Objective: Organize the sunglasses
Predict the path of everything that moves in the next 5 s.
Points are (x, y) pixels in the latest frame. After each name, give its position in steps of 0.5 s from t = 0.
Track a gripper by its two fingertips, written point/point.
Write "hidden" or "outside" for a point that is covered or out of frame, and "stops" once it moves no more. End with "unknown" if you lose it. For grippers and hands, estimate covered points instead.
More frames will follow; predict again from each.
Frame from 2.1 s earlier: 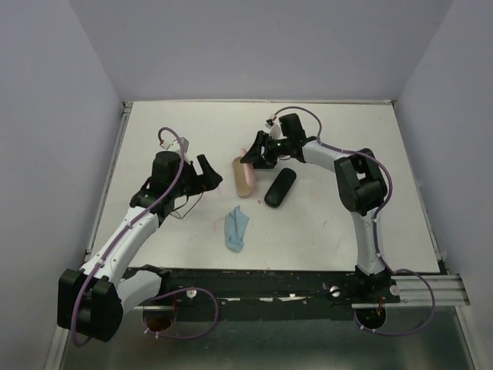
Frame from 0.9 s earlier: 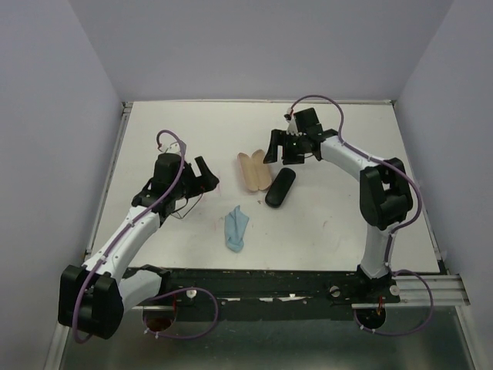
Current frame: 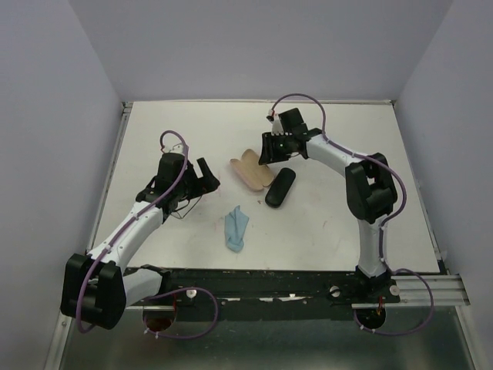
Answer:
light blue cleaning cloth: (236, 228) (236, 228) (236, 228) (231, 226) (226, 224) (248, 224) (261, 224) stops
robot's left gripper: (198, 190)/(219, 182) (195, 212)/(215, 202) (193, 223)/(212, 212) (193, 222)/(211, 212) (179, 215)/(196, 204) (188, 222)/(206, 210) (193, 222)/(211, 210) (199, 224)/(218, 214) (234, 241)/(249, 244) (251, 240)/(259, 244) (253, 243)/(258, 246)
robot's right gripper: (260, 163)/(268, 162) (249, 193)/(260, 188) (243, 219)/(253, 214) (236, 219)/(236, 219) (210, 209)/(210, 209) (281, 218)/(294, 220) (244, 235)/(253, 231) (250, 241)/(261, 236) (286, 225)/(297, 226) stops

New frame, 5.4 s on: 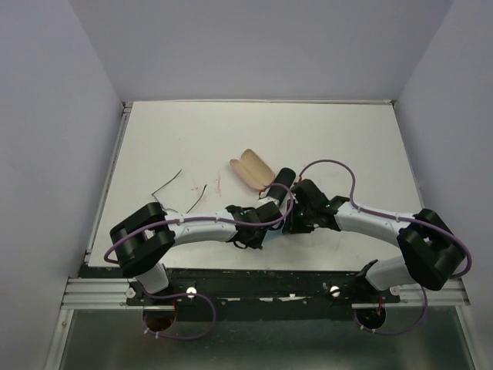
robot's left gripper: (255, 244)/(255, 244) (255, 245)/(255, 245) (259, 258)/(259, 258) (259, 256)/(259, 256) (251, 247)/(251, 247) (247, 238)/(247, 238) (246, 237)/(246, 237) (245, 235)/(245, 235) (238, 233)/(247, 234) (224, 227)/(246, 228) (220, 234)/(244, 233)
robot's right gripper: (284, 230)/(291, 231) (283, 227)/(284, 228) (288, 235)/(288, 235) (287, 236)/(287, 236) (278, 226)/(278, 226) (274, 217)/(274, 217) (271, 214)/(271, 214) (271, 215)/(271, 215) (269, 212)/(271, 213) (266, 209)/(274, 210) (265, 212)/(270, 213)

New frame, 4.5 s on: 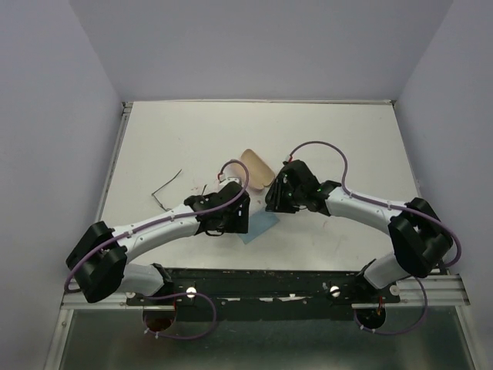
light blue cleaning cloth: (257, 225) (257, 225) (258, 226) (269, 230) (270, 230) (271, 230) (271, 230) (269, 229) (266, 229) (264, 221) (265, 187)
robot's left gripper: (224, 227)/(246, 228) (220, 234)/(244, 233) (220, 233)/(244, 230) (224, 232)/(246, 229) (238, 234)/(253, 230) (254, 232)/(260, 231) (257, 232)/(257, 232) (255, 231)/(255, 231) (253, 230)/(253, 230) (251, 224)/(251, 224) (254, 186)/(254, 186)
robot's right gripper: (267, 209)/(274, 210) (265, 213)/(270, 213) (275, 224)/(279, 224) (286, 237)/(292, 238) (289, 226)/(296, 228) (286, 226)/(292, 228) (284, 228)/(288, 229) (284, 227)/(289, 227) (278, 227)/(281, 227) (277, 221)/(277, 221) (276, 188)/(276, 188)

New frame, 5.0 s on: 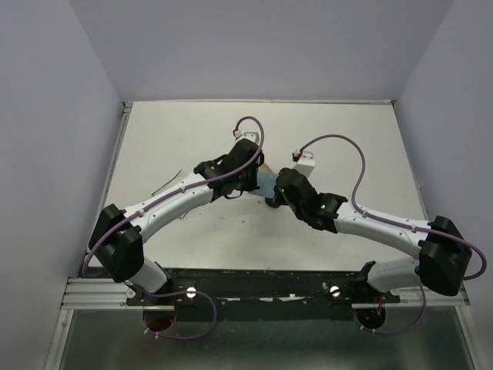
light blue cleaning cloth: (265, 185) (274, 132) (270, 130) (263, 144) (258, 157) (255, 164) stops
robot's left gripper: (255, 183)/(255, 183) (264, 125)/(264, 125) (262, 127)/(262, 127) (249, 137)/(249, 137) (251, 151)/(251, 151) (248, 157)/(248, 157) (248, 156)/(248, 156) (248, 157)/(250, 158) (247, 156)/(249, 157) (249, 160)/(249, 160) (252, 163)/(252, 163)
robot's right gripper: (276, 187)/(276, 187) (282, 140)/(282, 140) (272, 131)/(272, 131) (263, 156)/(263, 156) (263, 167)/(263, 167) (263, 171)/(263, 171) (264, 172)/(264, 172) (266, 173)/(266, 173) (264, 173)/(267, 174) (267, 172)/(271, 174) (261, 170)/(264, 171)

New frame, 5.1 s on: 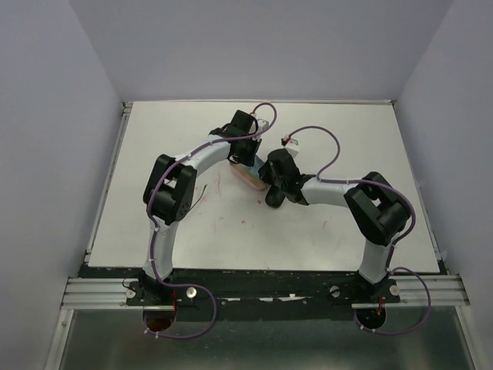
pink glasses case with tan lining: (252, 170) (252, 170) (252, 170) (252, 170) (252, 170) (251, 173) (249, 178) (249, 191) (251, 194) (255, 194) (256, 194)
light blue cleaning cloth: (256, 167) (256, 167) (256, 167) (256, 167) (256, 167) (255, 171) (254, 177) (253, 191) (256, 194) (258, 194) (260, 194)
robot's left gripper: (252, 165)/(252, 165) (252, 165)/(253, 165) (252, 165)/(253, 165) (247, 156)/(250, 157) (216, 102)/(240, 102) (206, 137)/(228, 129) (213, 182)/(232, 173) (229, 186)/(240, 179) (237, 185)/(244, 181) (241, 183)/(248, 180) (243, 183)/(250, 180)
robot's right gripper: (260, 170)/(264, 171) (265, 172)/(269, 173) (267, 167)/(273, 168) (263, 162)/(271, 162) (257, 163)/(266, 161) (260, 163)/(263, 162) (260, 177)/(262, 177) (256, 193)/(258, 194) (258, 188)/(266, 191) (262, 183)/(265, 183) (256, 202)/(257, 202)

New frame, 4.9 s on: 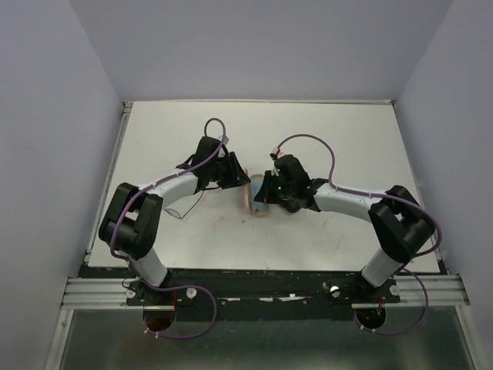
thin wire-frame glasses: (178, 197) (178, 197) (178, 197) (178, 197) (178, 197) (178, 197) (178, 197) (178, 197) (179, 197) (192, 190) (216, 175)
robot's left gripper: (243, 183)/(250, 180) (243, 183)/(250, 180) (243, 183)/(251, 180) (243, 183)/(251, 180) (244, 183)/(251, 181) (240, 186)/(251, 182) (219, 178)/(240, 170) (159, 213)/(175, 194) (169, 218)/(177, 209) (175, 214)/(175, 214) (211, 191)/(211, 191)
robot's right gripper: (256, 199)/(256, 199) (257, 208)/(257, 208) (254, 209)/(255, 209) (261, 197)/(263, 198) (256, 192)/(257, 192) (260, 185)/(263, 185) (272, 168)/(289, 172) (293, 163)/(314, 173) (296, 161)/(317, 172) (295, 162)/(316, 172) (251, 201)/(262, 187)

